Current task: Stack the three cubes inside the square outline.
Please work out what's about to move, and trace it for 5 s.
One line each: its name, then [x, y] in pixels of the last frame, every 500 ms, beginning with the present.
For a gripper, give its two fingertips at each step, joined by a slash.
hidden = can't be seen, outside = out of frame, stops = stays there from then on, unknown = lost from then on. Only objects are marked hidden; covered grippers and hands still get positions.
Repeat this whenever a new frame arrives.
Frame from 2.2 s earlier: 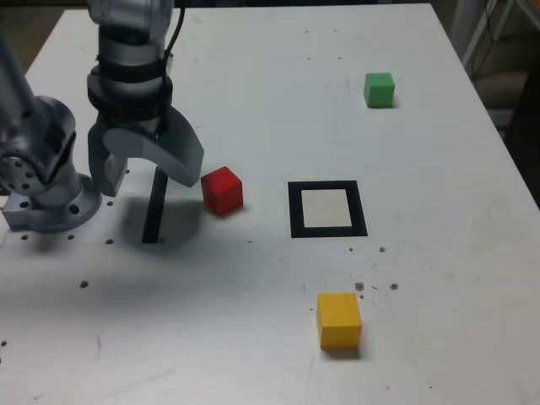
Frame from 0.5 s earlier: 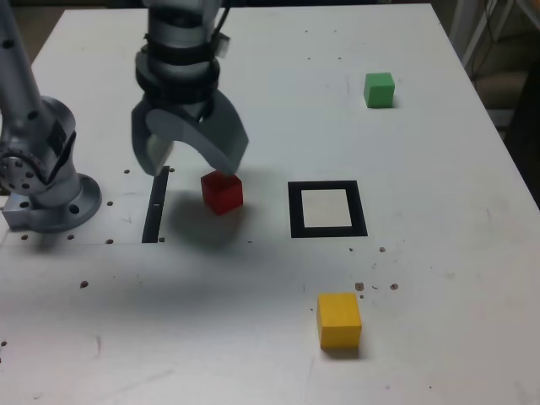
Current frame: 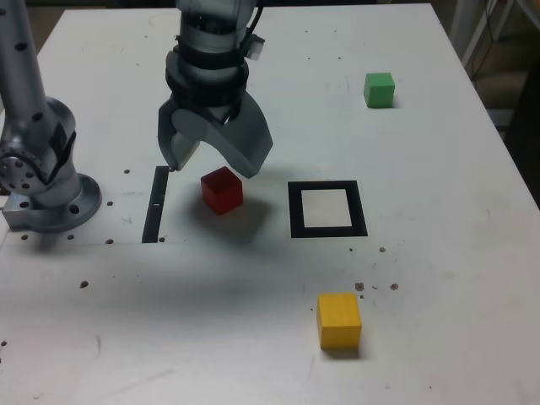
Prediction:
red cube: [222, 191] [222, 191] [222, 191] [222, 191] [222, 191] [222, 191] [234, 185] [246, 180] [270, 167] [302, 170] [319, 187]
gripper: [256, 190]/[189, 160] [250, 189]/[191, 149] [245, 195]/[195, 149] [247, 209]/[199, 163] [248, 218]/[206, 177] [238, 205]/[217, 186] [236, 203]/[217, 187] [255, 198]/[234, 184] [295, 174]/[270, 163] [314, 172]/[286, 165] [333, 190]/[305, 183]

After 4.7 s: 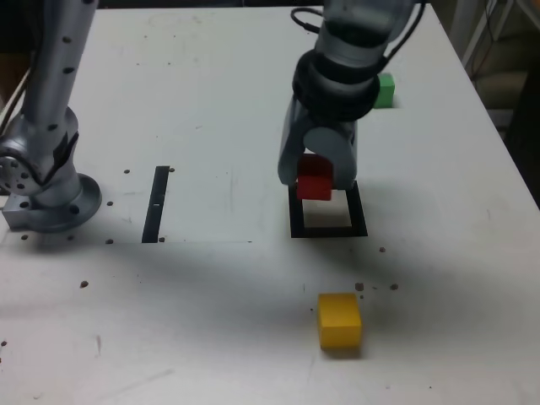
red cube: [315, 177] [321, 193] [324, 197] [327, 201] [327, 201] [327, 201] [327, 201] hidden hidden [327, 201] [327, 201]
gripper: [326, 182]/[299, 176] [332, 198]/[305, 191] [335, 205]/[304, 197] [368, 206]/[302, 189] [362, 177]/[291, 162] [372, 217]/[290, 194] [371, 246]/[282, 223] [362, 280]/[272, 265] [370, 318]/[285, 303] [368, 335]/[292, 320] [337, 335]/[299, 328]

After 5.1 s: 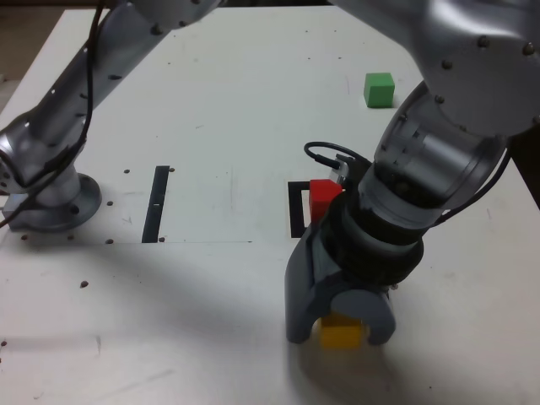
yellow cube: [339, 321] [329, 323] [319, 297] [308, 241] [313, 191] [316, 170] [323, 174] [328, 176] stops
gripper: [331, 332]/[302, 327] [331, 331]/[305, 326] [327, 316]/[300, 310] [316, 245]/[289, 239] [321, 198]/[295, 193] [323, 180]/[298, 173] [334, 185]/[310, 178] [352, 189]/[312, 178] [381, 191]/[310, 171] [373, 149]/[300, 132] [380, 107]/[308, 92]

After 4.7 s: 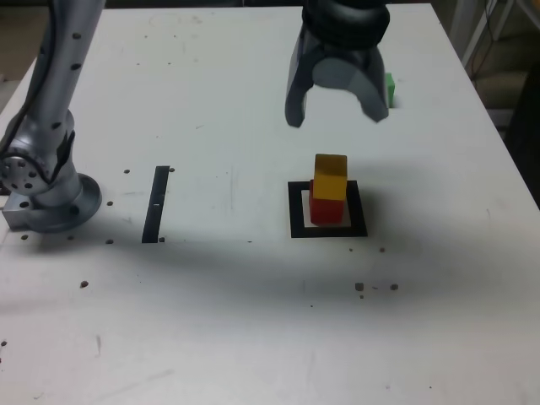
green cube: [379, 90] [379, 90] [379, 90] [379, 90] [379, 90] [379, 90] [376, 90] [371, 87] [365, 82] [339, 90] [331, 115]
gripper: [374, 132]/[301, 114] [391, 96]/[320, 83] [402, 76]/[338, 70] [414, 85]/[355, 82] [408, 98]/[361, 95] [382, 97]/[365, 96] [382, 98]/[365, 97] [380, 87]/[361, 85] [375, 92]/[354, 89] [352, 103]/[327, 100] [337, 133]/[312, 129]

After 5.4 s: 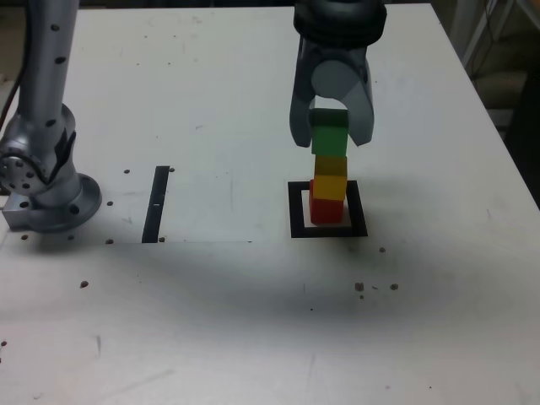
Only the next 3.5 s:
green cube: [329, 132] [330, 145] [329, 151] stops
gripper: [343, 143]/[318, 140] [343, 156]/[318, 153] [389, 164]/[310, 153] [390, 161]/[310, 151] [365, 129]/[283, 124] [291, 131]/[212, 122] [217, 167]/[141, 156] [196, 194]/[122, 185]

